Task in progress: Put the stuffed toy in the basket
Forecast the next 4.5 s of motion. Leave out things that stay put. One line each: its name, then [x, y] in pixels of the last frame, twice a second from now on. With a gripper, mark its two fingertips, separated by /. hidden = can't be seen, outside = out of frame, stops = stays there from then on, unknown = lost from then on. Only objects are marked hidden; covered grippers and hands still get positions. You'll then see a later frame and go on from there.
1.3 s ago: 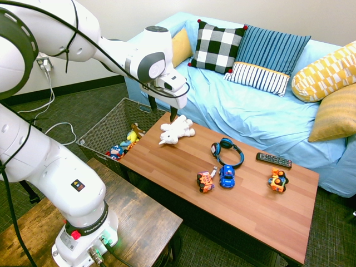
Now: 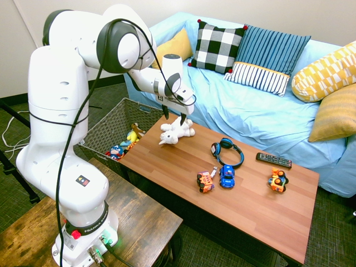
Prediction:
white stuffed unicorn: [177, 131] [177, 131] [177, 131] [177, 131] [176, 131] [162, 114] [143, 105] [126, 112] [123, 120] [123, 123]
gripper: [182, 124]/[169, 118] [180, 134]/[168, 127] [180, 141]/[169, 134] [179, 140]/[169, 134] [177, 138]/[172, 135] [170, 120]/[168, 119] [141, 106]/[139, 105] [125, 117]/[122, 116] [123, 118]/[121, 118] [126, 119]/[119, 118]

